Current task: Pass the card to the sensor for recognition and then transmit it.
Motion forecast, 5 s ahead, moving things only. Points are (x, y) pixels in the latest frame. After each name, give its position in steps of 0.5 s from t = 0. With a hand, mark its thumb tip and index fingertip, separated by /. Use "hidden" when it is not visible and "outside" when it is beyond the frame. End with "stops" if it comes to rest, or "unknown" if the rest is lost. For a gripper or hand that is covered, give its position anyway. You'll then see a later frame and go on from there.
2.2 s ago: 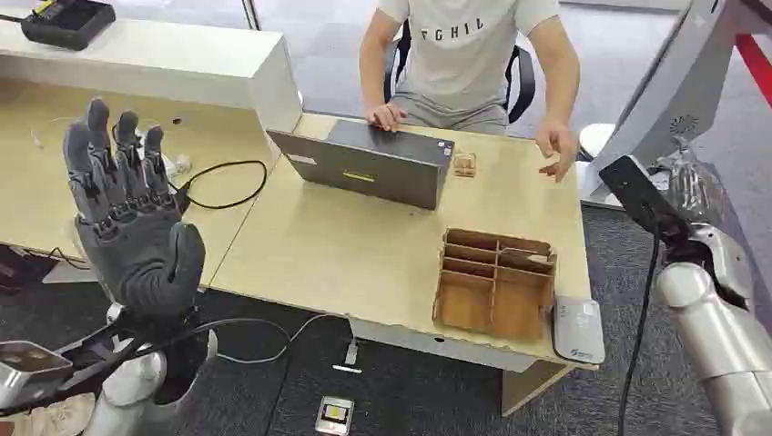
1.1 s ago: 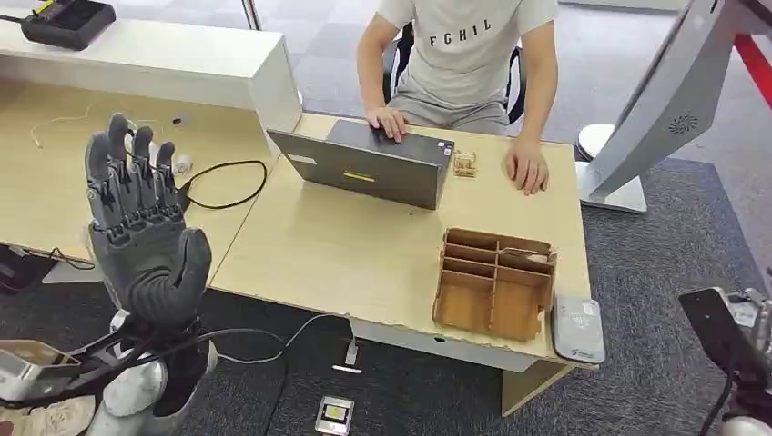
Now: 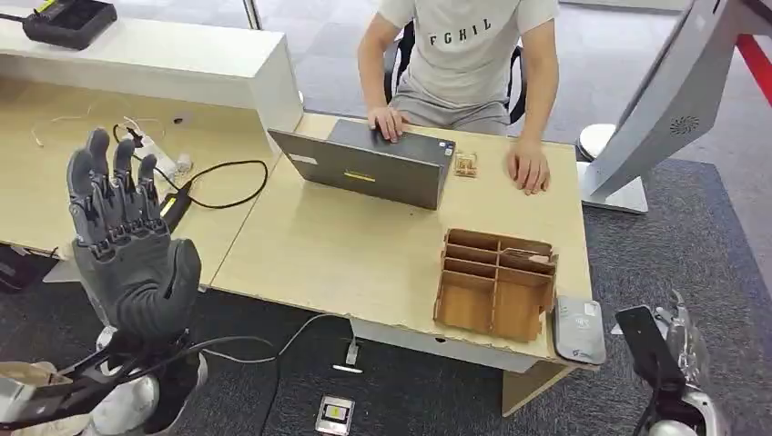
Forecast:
white printed card: (630, 326) (620, 334) hidden hidden (568, 336) (564, 336) (561, 336) hidden hidden (632, 275) (666, 206)
left robot hand: (183, 242)/(80, 153) (183, 242)/(79, 153) (183, 243)/(79, 153) (181, 243)/(78, 152) (179, 242)/(72, 153) (176, 241)/(66, 152) (176, 242)/(64, 151) (177, 245)/(65, 153) (175, 243)/(66, 153) (180, 241)/(70, 149) (185, 234)/(78, 136)
right robot hand: (645, 330)/(648, 314) (635, 337)/(638, 322) (622, 337)/(625, 322) (610, 343)/(615, 326) (584, 342)/(586, 325) (574, 339)/(576, 323) (574, 340)/(578, 324) (579, 342)/(585, 327) (592, 323)/(597, 307) (627, 278)/(627, 260) (659, 211)/(659, 191)
human hand on the right: (511, 173)/(520, 188) (496, 100)/(490, 113) (476, 25)/(473, 26) (467, 9)/(471, 2) (468, 9)/(471, 1) (470, 6)/(476, 1) (475, 5)/(481, 0) (480, 6)/(486, 0) (482, 8)/(490, 1) (485, 13)/(495, 4) (513, 33)/(523, 31)

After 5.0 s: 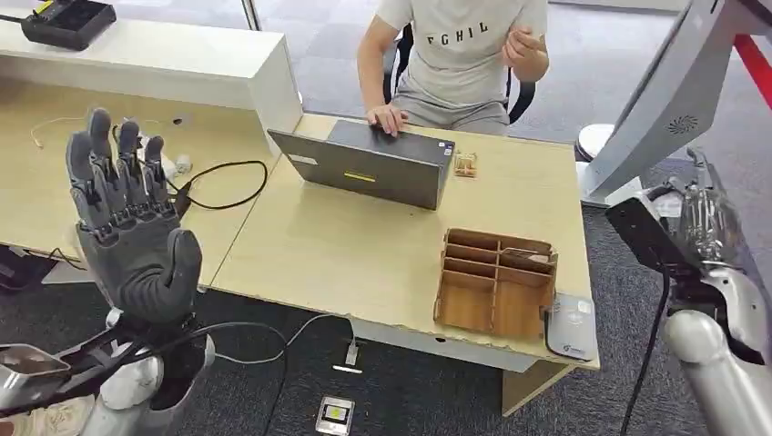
white printed card: (666, 206) (653, 169) (620, 163) (614, 170) (505, 141) (504, 151) (514, 154) (509, 153) stops
left robot hand: (185, 234)/(78, 136) (201, 222)/(103, 123) (199, 216)/(94, 123) (200, 214)/(101, 119) (205, 214)/(109, 119) (212, 230)/(125, 134) (207, 230)/(117, 139) (204, 228)/(106, 136) (189, 225)/(84, 136) (189, 223)/(86, 131) (191, 222)/(90, 125)
right robot hand: (659, 211)/(659, 191) (645, 173)/(647, 155) (616, 167)/(619, 149) (614, 177)/(615, 161) (606, 196)/(641, 141) (596, 249)/(635, 181) (539, 284)/(575, 205) (497, 270)/(508, 198) (495, 267)/(509, 217) (518, 265)/(531, 231) (536, 265)/(546, 249)
human hand on the right: (513, 33)/(523, 31) (573, 116)/(602, 129) (586, 135)/(608, 151) (595, 147)/(606, 165) (513, 133)/(517, 137) (510, 145)/(526, 153) (517, 152)/(522, 173) (509, 154)/(519, 175) (516, 145)/(521, 157) (506, 149)/(512, 164) (498, 153)/(505, 170)

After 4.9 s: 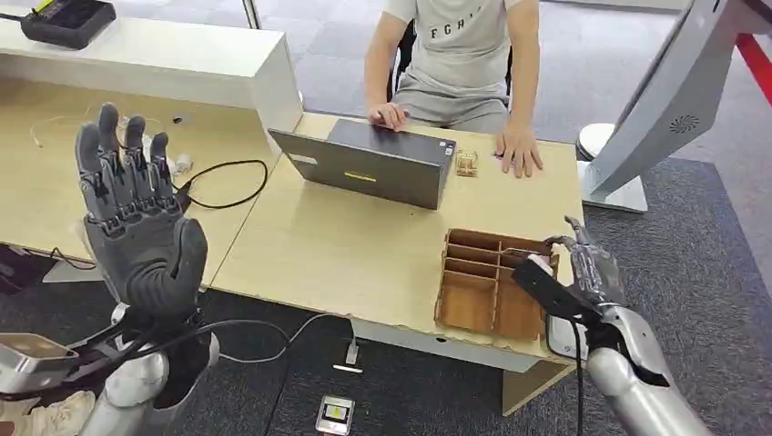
brown card: (525, 255) (525, 255) (525, 255) (525, 255) (525, 255) (525, 255) (526, 252) (527, 250) (542, 237) (560, 221) (578, 206)
left robot hand: (189, 222)/(88, 126) (194, 222)/(94, 124) (197, 223)/(97, 125) (197, 225)/(97, 127) (189, 232)/(82, 137) (183, 235)/(69, 139) stops
right robot hand: (537, 263)/(548, 242) (530, 265)/(542, 248) (521, 262)/(539, 231) (509, 256)/(531, 213) (495, 246)/(510, 202) (508, 249)/(530, 212) (517, 250)/(531, 223) (525, 250)/(532, 234) (541, 240)/(546, 225) (559, 227)/(563, 211) (577, 213)/(580, 198)

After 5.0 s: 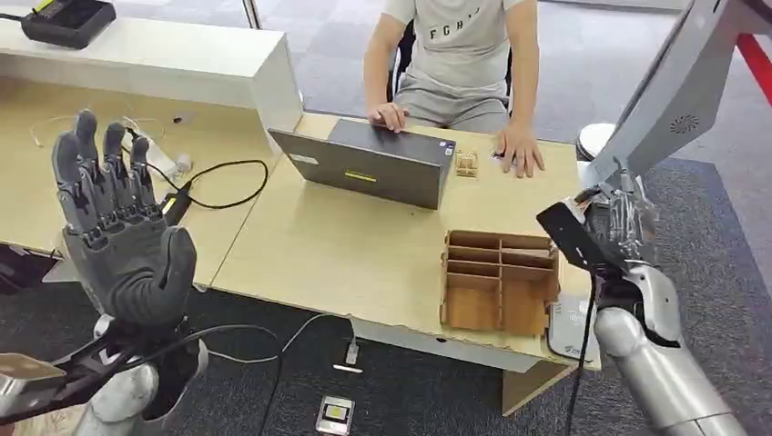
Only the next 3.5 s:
brown card: (578, 206) (603, 162) (589, 135) (579, 144) (583, 155) (561, 152) (539, 148) (526, 146)
left robot hand: (179, 231)/(64, 137) (179, 225)/(67, 129) (176, 221)/(62, 126) (175, 221)/(61, 126) (181, 224)/(71, 126) (189, 230)/(86, 133) (198, 236)/(101, 139) (203, 240)/(110, 143)
right robot hand: (577, 213)/(580, 198) (600, 168)/(603, 151) (591, 142)/(596, 125) (584, 152)/(591, 134) (586, 165)/(595, 146) (587, 212)/(632, 185) (587, 259)/(670, 224) (587, 287)/(692, 247)
human hand on the right: (498, 153)/(505, 171) (497, 147)/(506, 164) (519, 132)/(535, 148) (552, 129)/(575, 142) (557, 141)/(579, 151) (545, 142)/(562, 147) (533, 143)/(546, 143) (526, 143)/(536, 141)

